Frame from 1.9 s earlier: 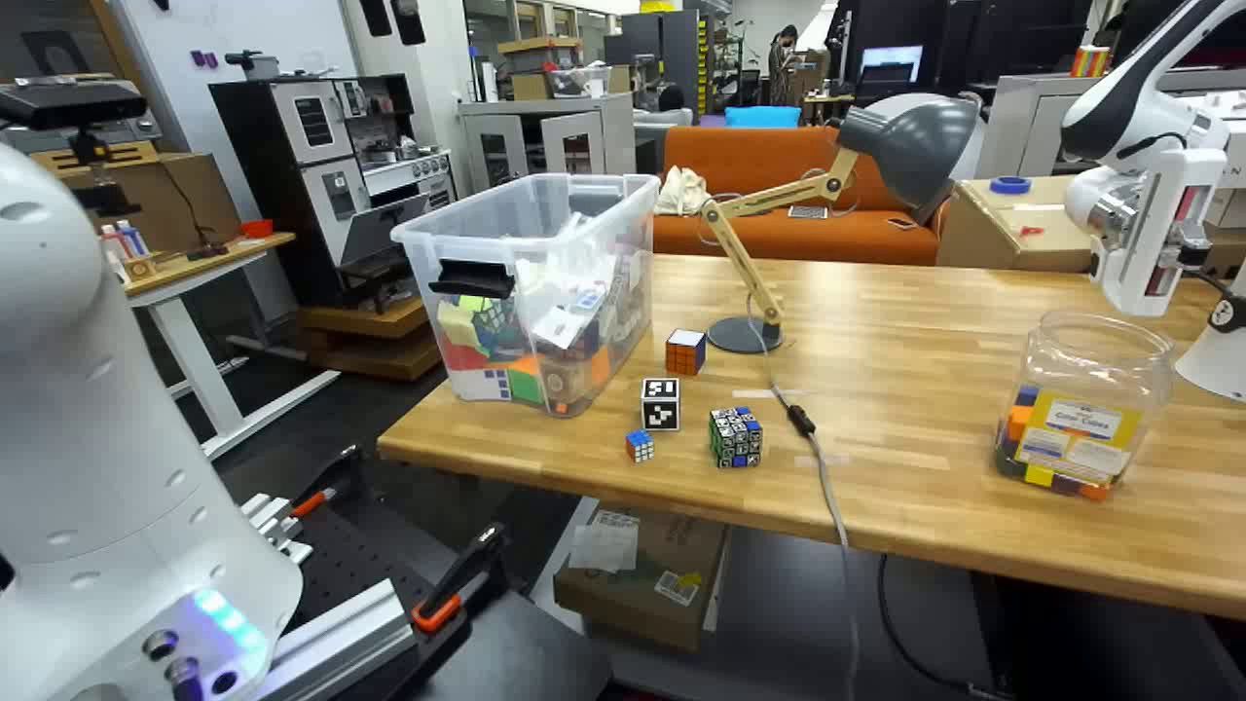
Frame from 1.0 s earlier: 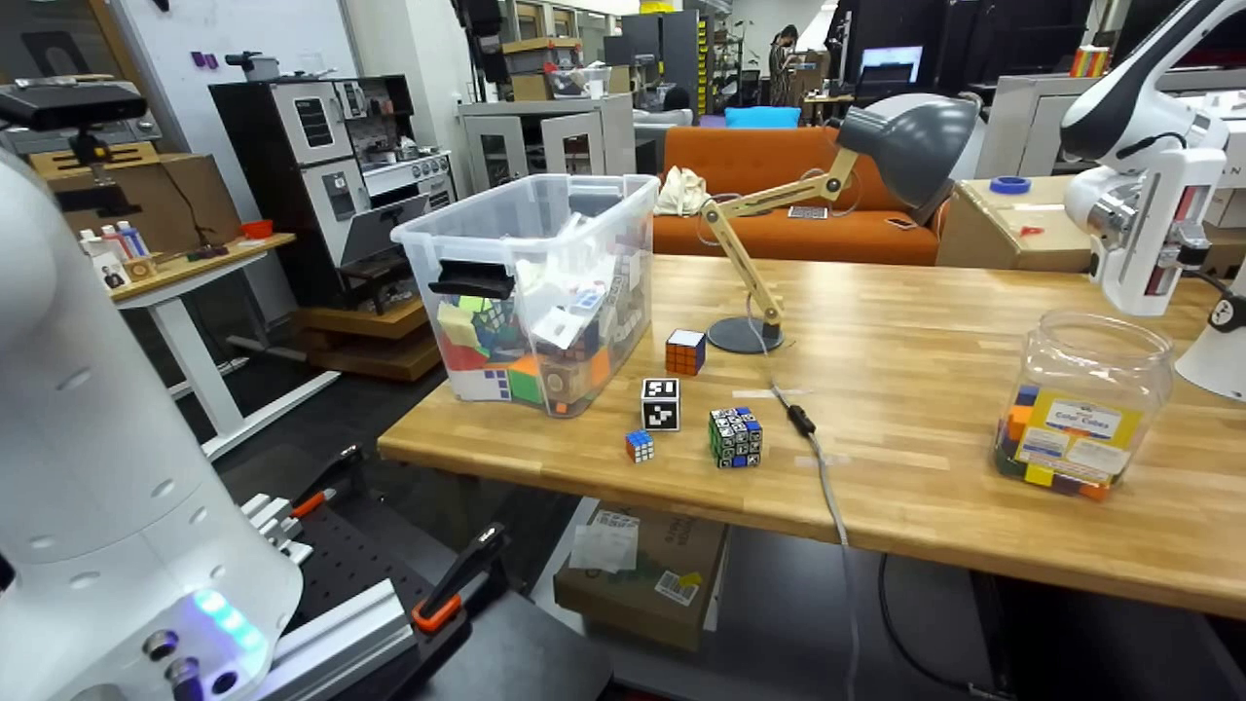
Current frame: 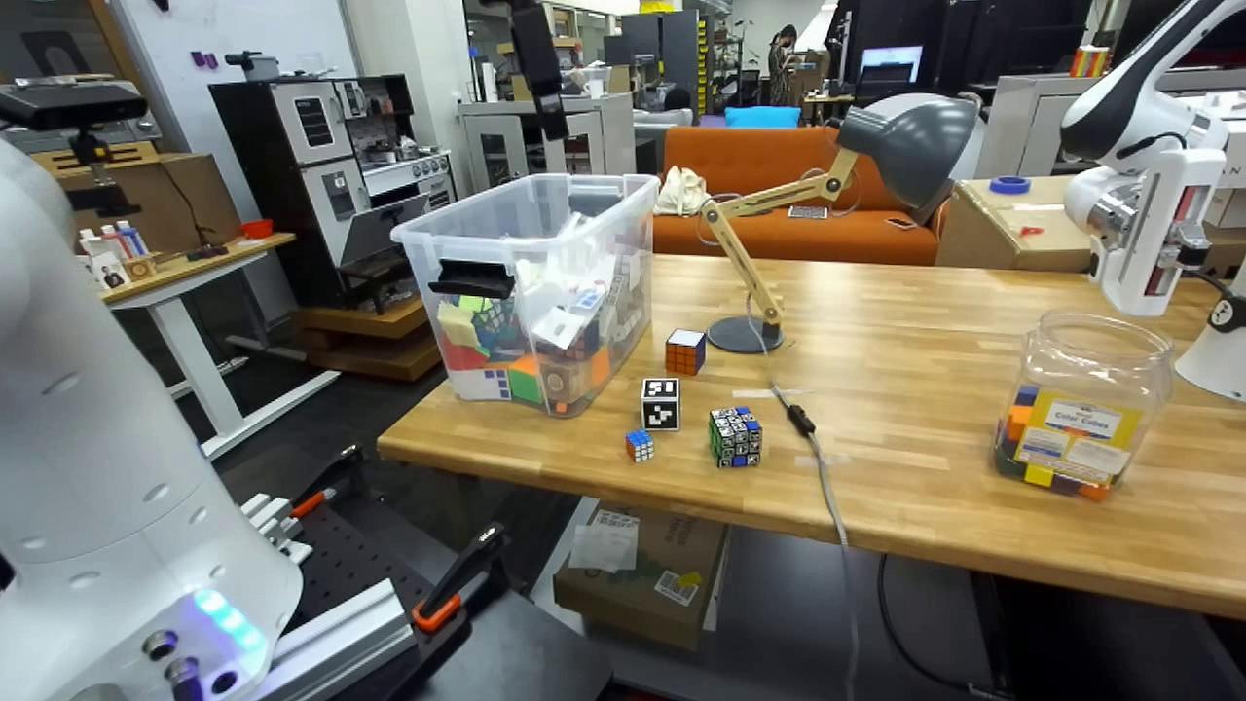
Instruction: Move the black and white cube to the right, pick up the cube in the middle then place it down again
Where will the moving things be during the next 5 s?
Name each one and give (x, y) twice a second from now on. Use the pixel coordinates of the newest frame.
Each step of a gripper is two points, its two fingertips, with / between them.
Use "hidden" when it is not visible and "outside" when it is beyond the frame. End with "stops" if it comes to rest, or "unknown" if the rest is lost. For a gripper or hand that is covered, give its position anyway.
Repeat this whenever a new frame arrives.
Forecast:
gripper: (560, 133)/(550, 123) (588, 185)/(581, 174) (588, 184)/(580, 173) (618, 213)/(608, 196) (658, 289)/(647, 266) (659, 285)/(648, 262) (659, 297)/(649, 274) (659, 328)/(652, 303) (662, 334)/(654, 308) (669, 337)/(661, 312) (691, 354)/(681, 329)

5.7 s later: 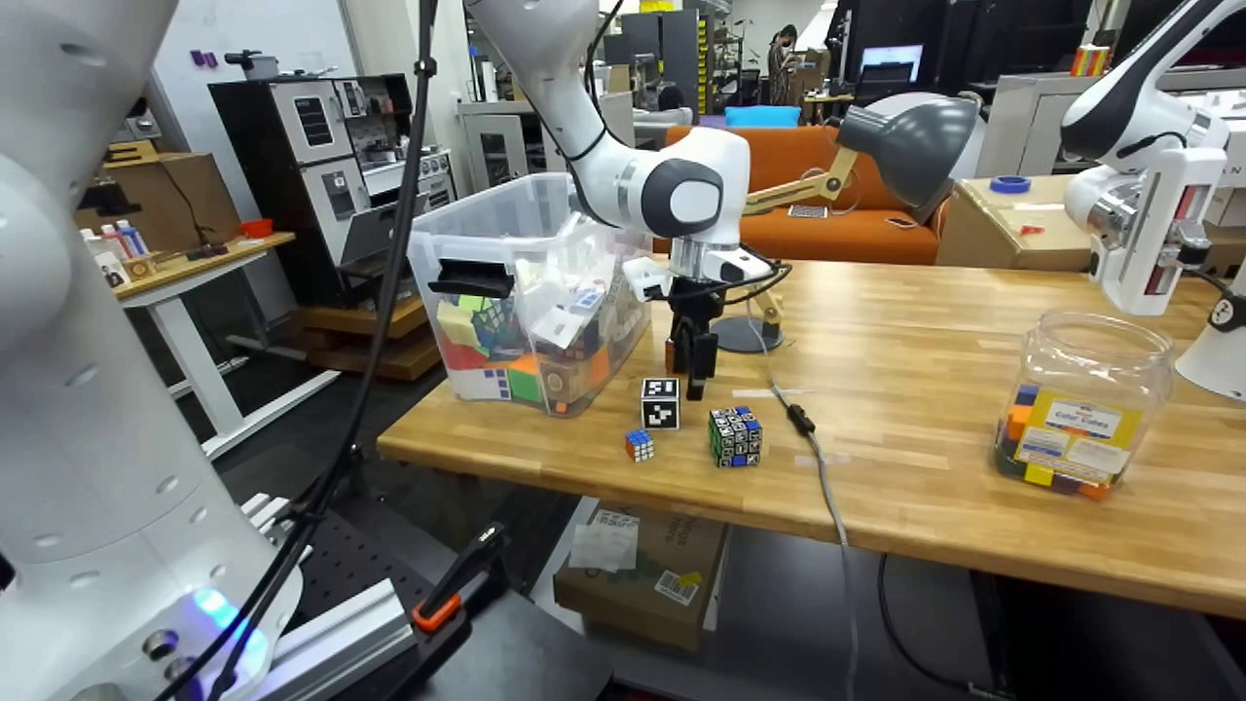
black and white cube: (660, 403) (660, 403) (660, 403) (660, 403) (661, 404) (674, 399) (707, 383) (752, 361) (755, 358) (759, 357) (771, 356)
gripper: (694, 399)/(679, 374) (683, 402)/(668, 378) (677, 405)/(662, 380) (672, 417)/(659, 391) (668, 420)/(657, 398) (670, 420)/(663, 403) (709, 393)/(701, 375) (758, 372)/(754, 353) (756, 375)/(751, 355) (756, 375)/(751, 356) (775, 369)/(774, 350)

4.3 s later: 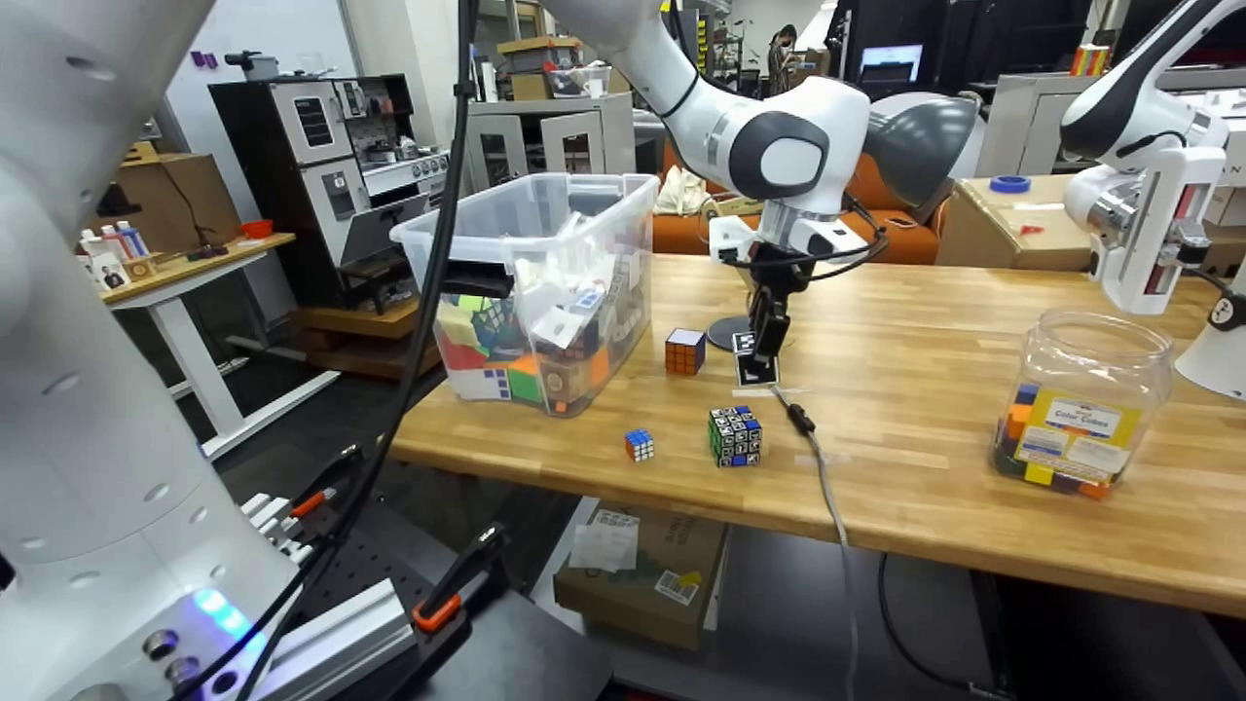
black and white cube: (755, 358) (763, 356) (780, 355) (799, 353) (800, 354) (844, 365) (855, 369) (863, 373) (879, 394) (896, 406) (898, 422)
gripper: (756, 375)/(752, 355) (761, 373)/(757, 354) (797, 370)/(800, 351) (797, 369)/(802, 350) (797, 370)/(801, 352) (834, 379)/(846, 360) (854, 385)/(871, 366) (855, 386)/(871, 367) (863, 407)/(882, 389) (886, 422)/(909, 405) (880, 427)/(905, 412)

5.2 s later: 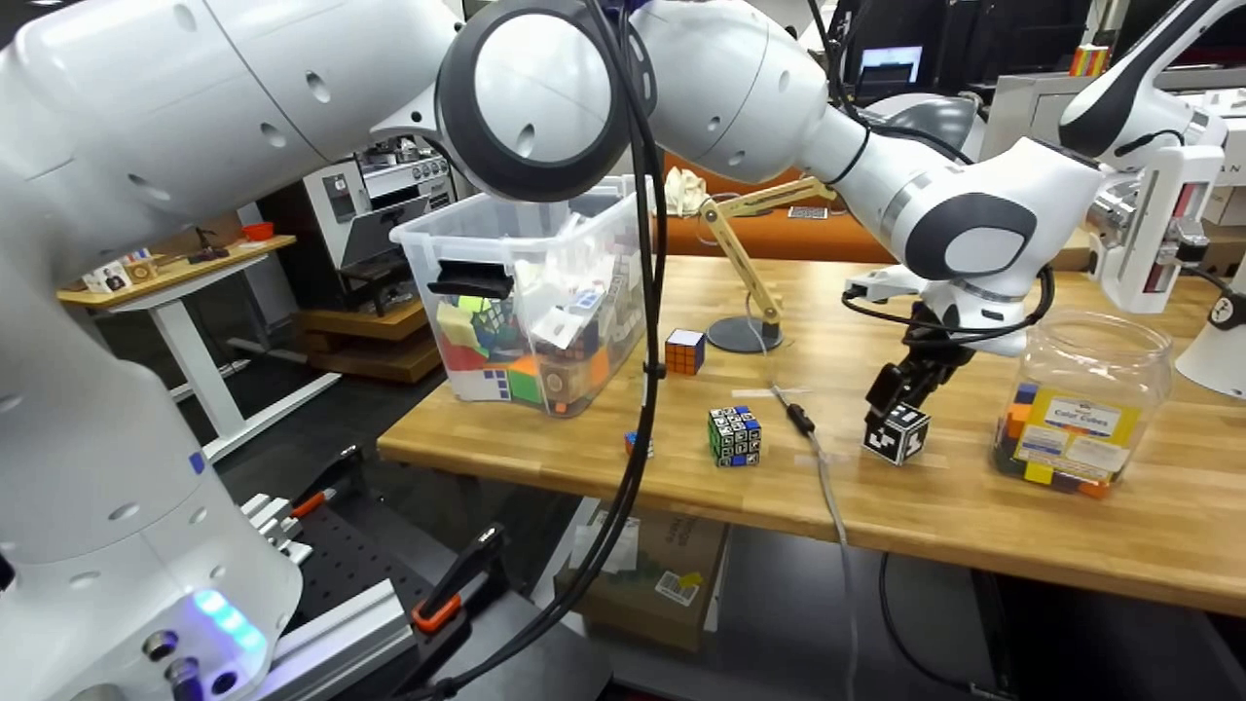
gripper: (875, 428)/(907, 411) (879, 406)/(916, 385) (890, 391)/(920, 364) (901, 368)/(914, 335) (862, 347)/(870, 316) (802, 333)/(814, 303) (806, 339)/(817, 310) (803, 349)/(813, 319) (798, 365)/(796, 330) (797, 367)/(795, 331) (788, 380)/(777, 345)

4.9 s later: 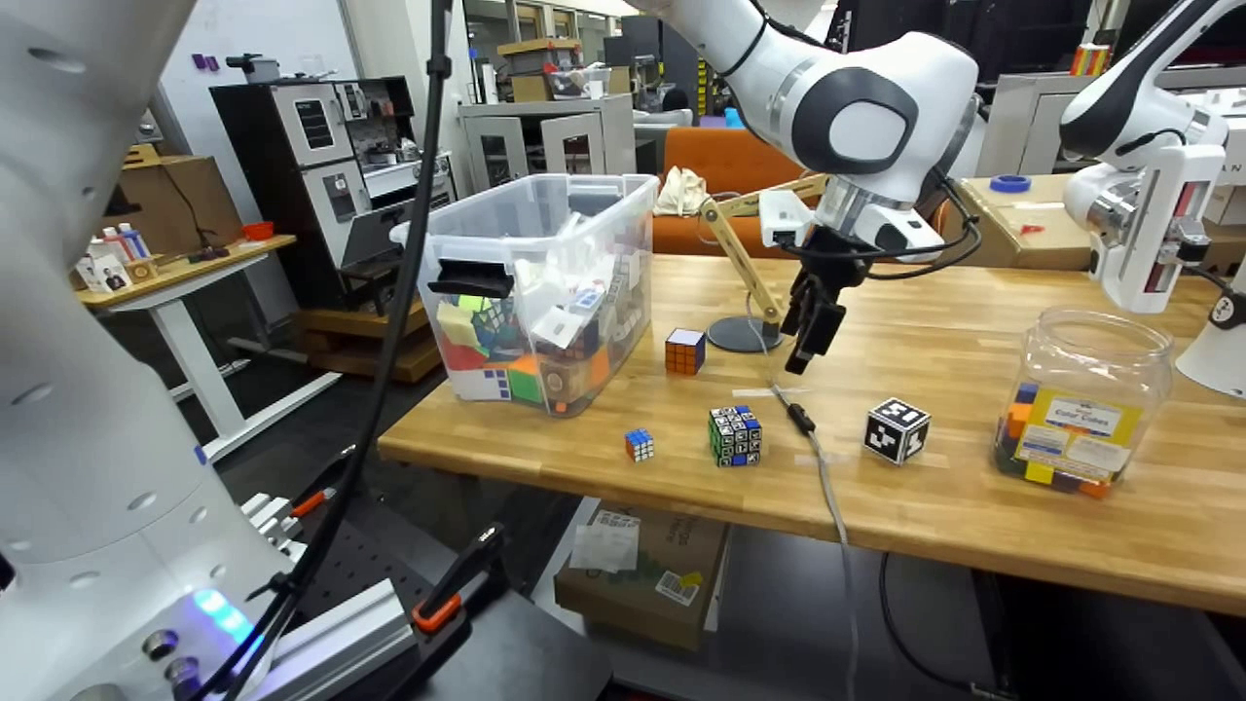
green and blue patterned cube: (734, 436) (734, 436) (734, 436) (734, 436) (734, 436) (734, 436) (734, 436) (732, 435) (735, 433) (745, 422) (759, 391)
gripper: (795, 372)/(787, 337) (757, 396)/(738, 362) (756, 398)/(738, 363) (760, 410)/(741, 376) (748, 434)/(727, 399) (751, 444)/(730, 409) (752, 447)/(730, 413) (753, 448)/(737, 425) (754, 447)/(739, 425) (766, 436)/(750, 415) (780, 405)/(763, 385)

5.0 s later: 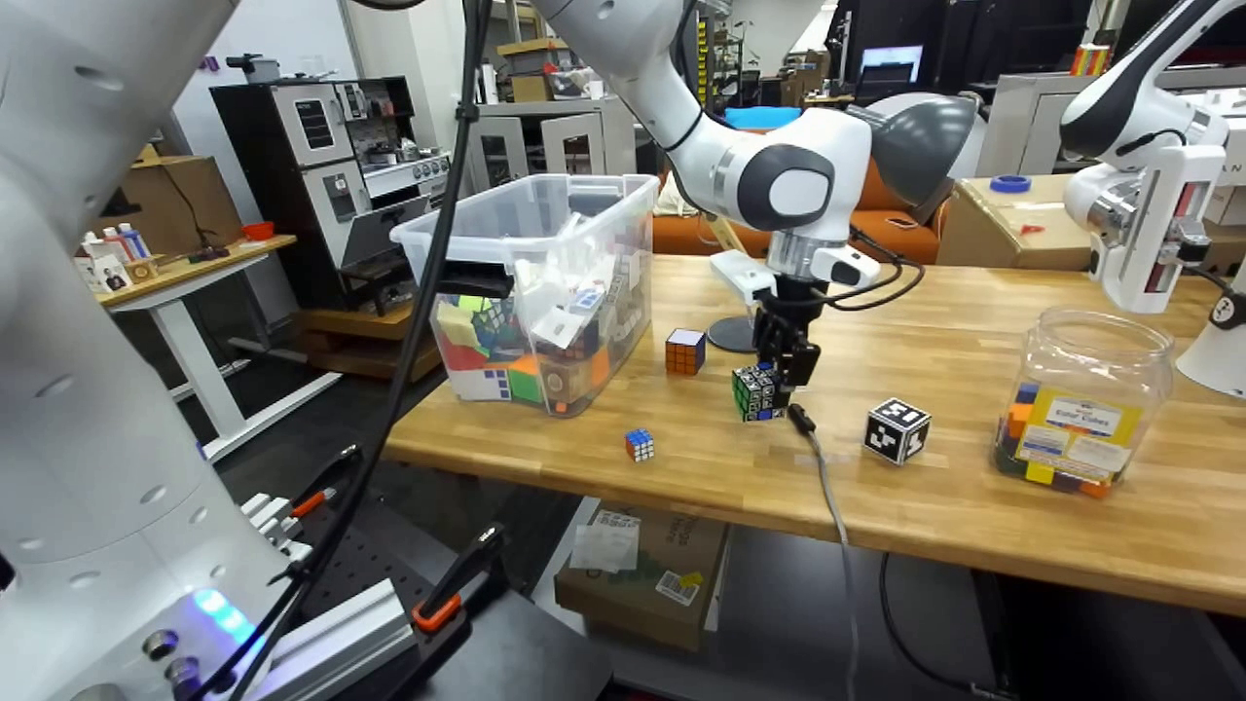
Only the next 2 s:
green and blue patterned cube: (759, 391) (758, 394) (744, 430) stops
gripper: (780, 405)/(763, 385) (780, 406)/(763, 386) (764, 444)/(748, 422) (765, 445)/(744, 417) (768, 445)/(743, 413)

